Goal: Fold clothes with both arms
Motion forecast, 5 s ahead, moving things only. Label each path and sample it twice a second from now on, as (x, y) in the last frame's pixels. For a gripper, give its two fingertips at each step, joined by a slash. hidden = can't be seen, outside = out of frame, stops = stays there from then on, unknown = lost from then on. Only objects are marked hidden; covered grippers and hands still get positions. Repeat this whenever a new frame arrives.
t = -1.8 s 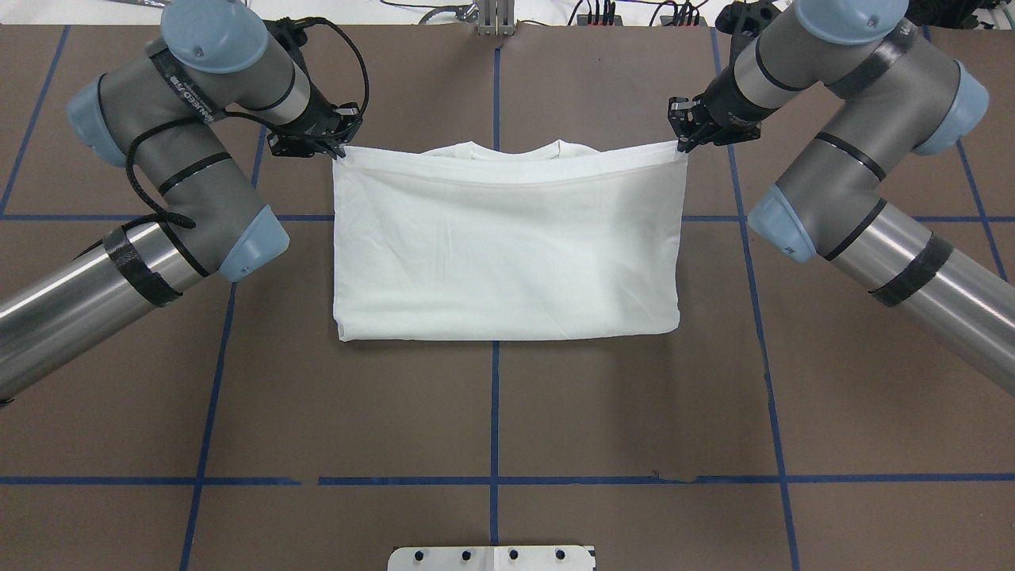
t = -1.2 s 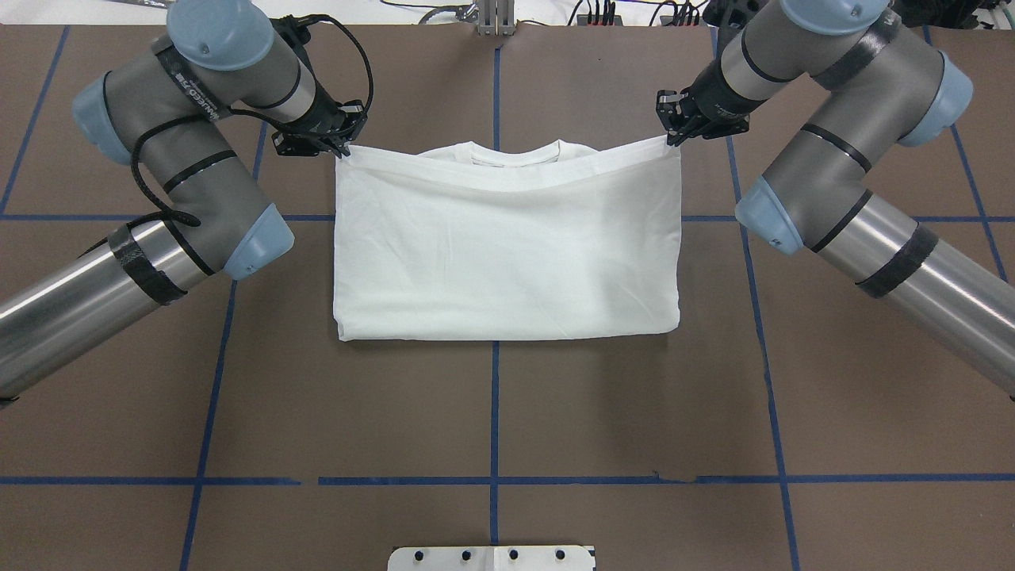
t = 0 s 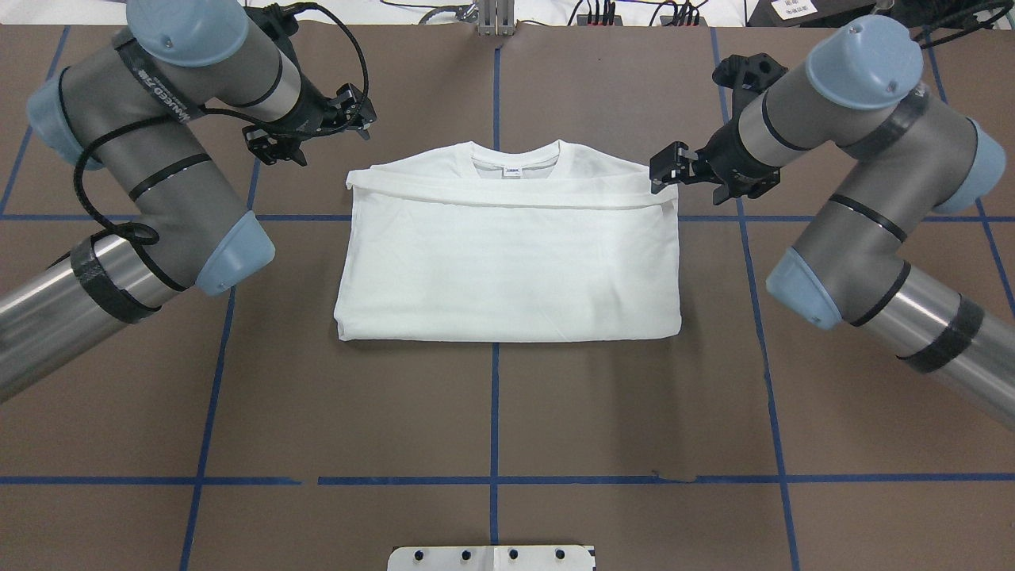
white t-shirt: (509, 247) (509, 247) (509, 247) (509, 247) (509, 247) (532, 256) (568, 269) (614, 334) (664, 416) (677, 433) (677, 433)
robot's left gripper: (305, 159)/(363, 136) (293, 167)/(353, 143) (293, 167)/(353, 143) (294, 168)/(354, 144) (294, 168)/(353, 145) (294, 168)/(354, 144) (298, 169)/(357, 144) (301, 176)/(360, 151) (304, 195)/(364, 170) (319, 212)/(379, 188) (377, 290)/(437, 264)
robot's right gripper: (654, 191)/(711, 201) (640, 282)/(697, 291) (634, 318)/(689, 324) (636, 328)/(686, 332) (645, 330)/(681, 333) (671, 327)/(674, 327) (739, 340)/(741, 340) (789, 438)/(792, 439) outside outside (666, 406)/(729, 406)

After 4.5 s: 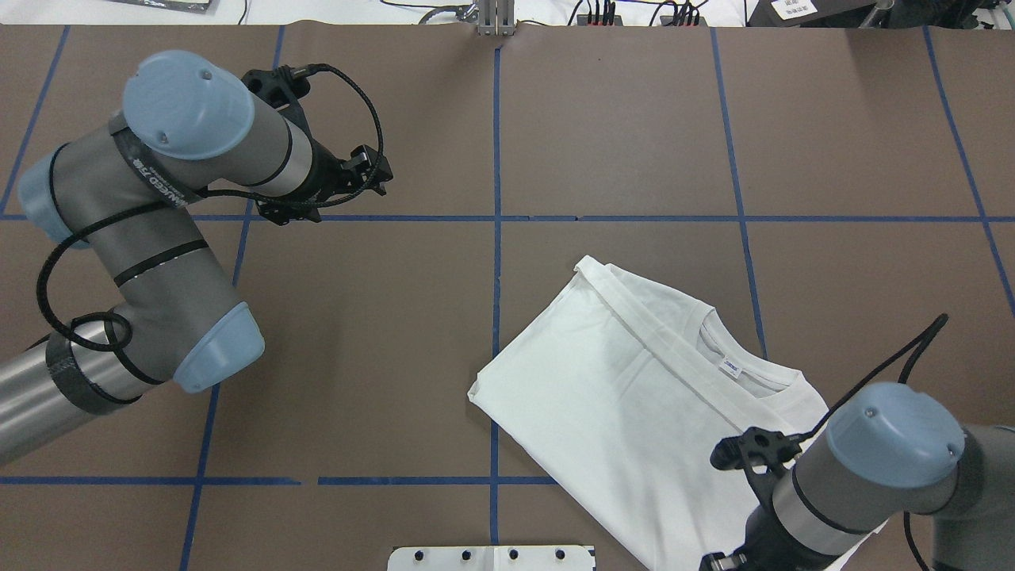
white t-shirt: (677, 433) (677, 433) (677, 433) (677, 433) (677, 433) (677, 433) (667, 425) (608, 387) (546, 331) (518, 290) (515, 270)
robot's left gripper: (318, 212)/(378, 188) (375, 288)/(436, 262) (447, 377)/(501, 344) (461, 402)/(512, 369) (469, 418)/(514, 389) (487, 409)/(508, 395) (489, 367)/(490, 367) (447, 287)/(448, 287) (395, 203)/(396, 203) (417, 145)/(417, 145) (442, 113)/(442, 113)
robot's right gripper: outside (666, 409)/(728, 409) (692, 309)/(751, 317) (692, 296)/(752, 305) (694, 295)/(753, 304) (697, 294)/(757, 303) (701, 294)/(760, 303) (702, 285)/(763, 295) stops

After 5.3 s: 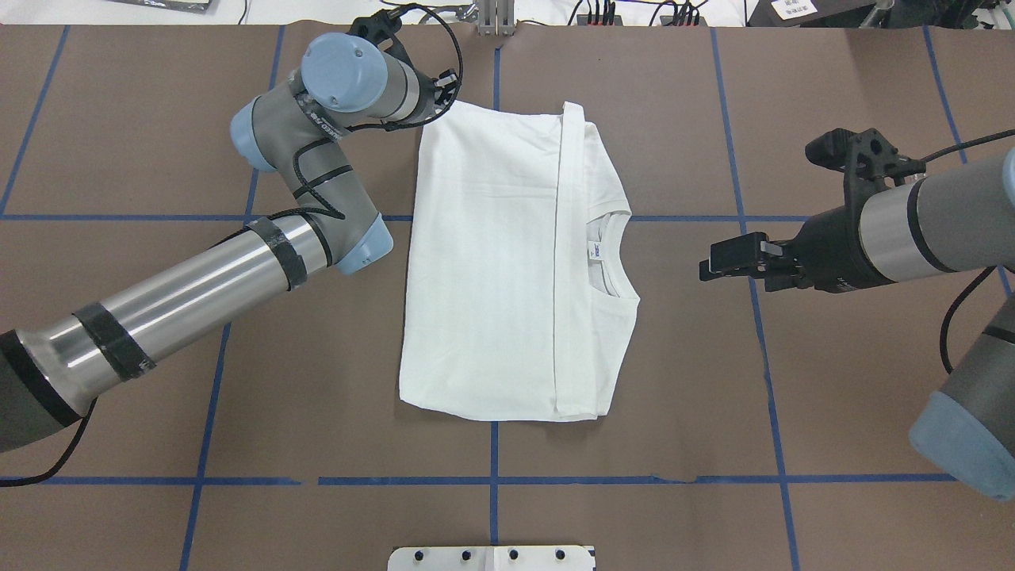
robot's left gripper: (437, 109)/(442, 106) (397, 101)/(440, 80) (335, 131)/(390, 111) (302, 192)/(362, 172) (301, 218)/(362, 200) (308, 227)/(369, 209) (309, 228)/(370, 210) (310, 229)/(371, 211) (320, 238)/(380, 219) (323, 240)/(384, 221) (348, 295)/(407, 272)
robot's right gripper: (701, 274)/(762, 284) (686, 285)/(747, 292) (608, 311)/(675, 311) (545, 346)/(609, 335) (540, 382)/(599, 363) (552, 393)/(609, 373) (559, 396)/(615, 375) (577, 390)/(634, 368) (634, 393)/(691, 368) (650, 374)/(710, 350) (608, 349)/(670, 329)

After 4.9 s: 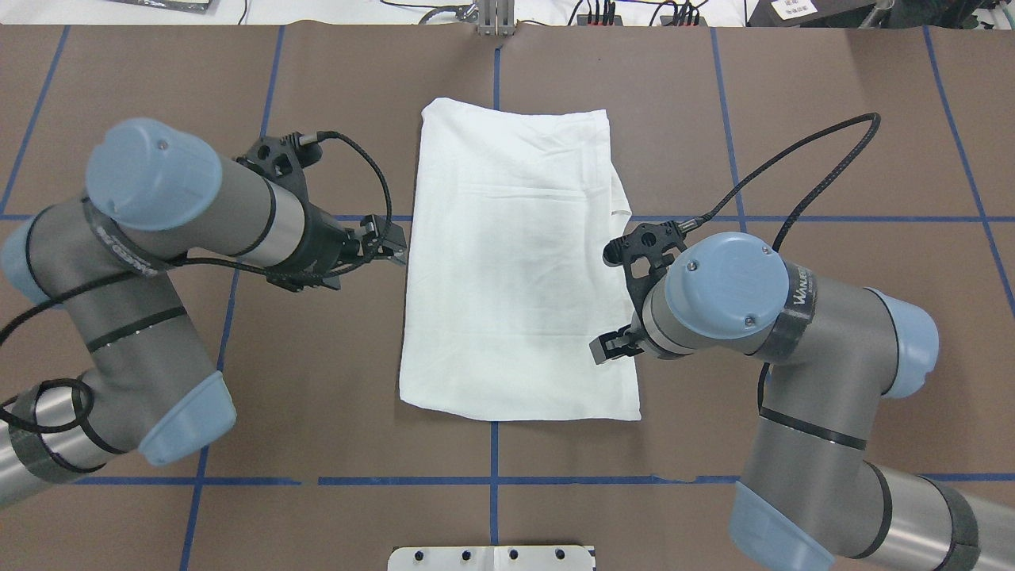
robot's left gripper: (338, 273)/(398, 252) (390, 391)/(446, 361) (395, 420)/(448, 387) (392, 412)/(437, 384) (396, 405)/(432, 383) (413, 391)/(418, 388) (423, 372)/(425, 371) stops
robot's right gripper: (615, 352)/(677, 330) (594, 344)/(658, 330) (590, 343)/(654, 331) (591, 342)/(655, 329) (595, 341)/(659, 329) (598, 342)/(662, 330) (599, 344)/(663, 335) (586, 373)/(650, 387) (584, 379)/(640, 413) (581, 386)/(633, 420) (578, 401)/(629, 435)

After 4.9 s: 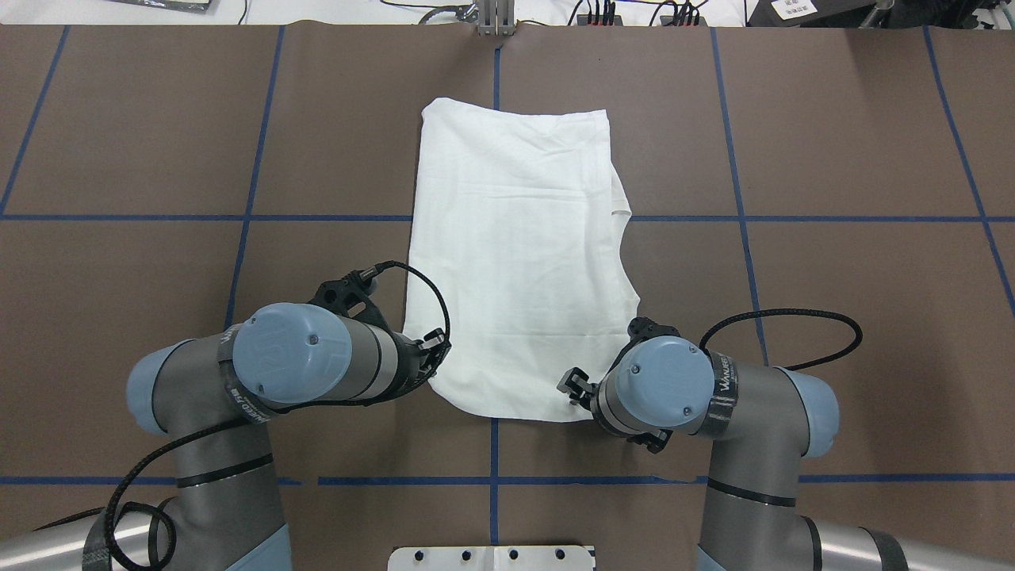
white t-shirt: (519, 265) (519, 265) (519, 265) (519, 265) (519, 264) (514, 294) (504, 352) (500, 352) (492, 310) (484, 283) (477, 265)
robot's left gripper: (428, 370)/(430, 369) (428, 370)/(430, 369) (427, 370)/(430, 369) (427, 370)/(429, 369) (429, 370)/(432, 368) (430, 395)/(432, 393) (422, 489)/(425, 487) (409, 441)/(412, 439) (393, 313)/(396, 311) (393, 227)/(395, 225) (397, 177)/(399, 175)
robot's right gripper: (577, 399)/(629, 433) (577, 403)/(628, 437) (584, 403)/(622, 429) (602, 403)/(609, 407) (600, 397)/(601, 398) (599, 422)/(600, 422) (600, 488)/(601, 488) (587, 404)/(588, 405) (596, 288)/(597, 288) (565, 217)/(566, 217) (565, 194)/(566, 195)

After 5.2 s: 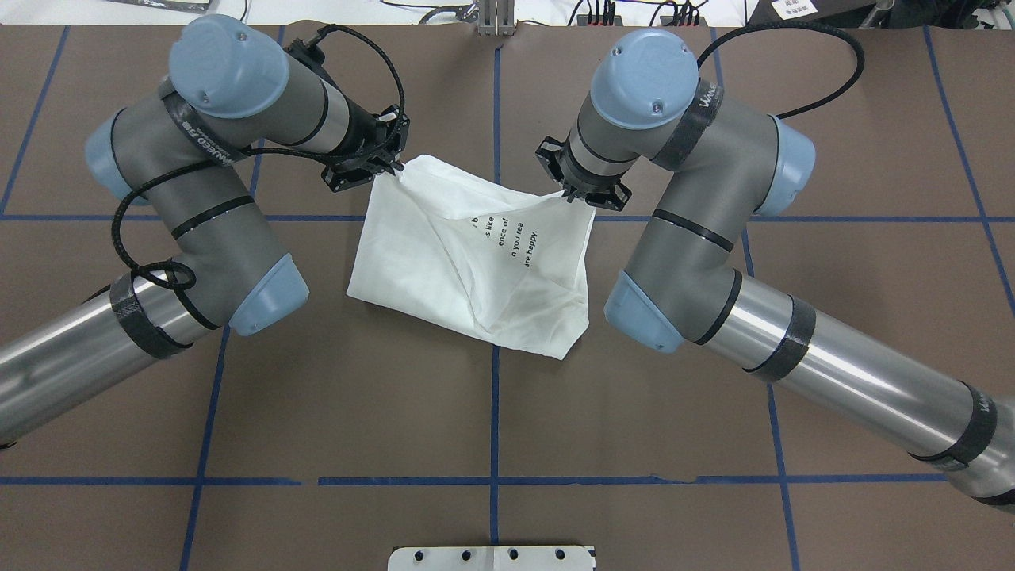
white t-shirt: (474, 259) (471, 245) (470, 238) stops
robot's left gripper: (395, 168)/(397, 166) (392, 145)/(394, 144) (405, 131)/(407, 130) (404, 119)/(423, 94) (361, 107)/(399, 56) (280, 122)/(325, 78) (248, 128)/(295, 85) (240, 134)/(287, 92) stops
robot's right gripper: (569, 196)/(570, 196) (573, 206)/(574, 206) (579, 200)/(581, 201) (572, 185)/(608, 211) (547, 182)/(601, 216) (482, 248)/(545, 260) (457, 300)/(515, 279) (445, 300)/(491, 273) (457, 293)/(476, 281) (468, 287)/(469, 286) (474, 263)/(474, 263)

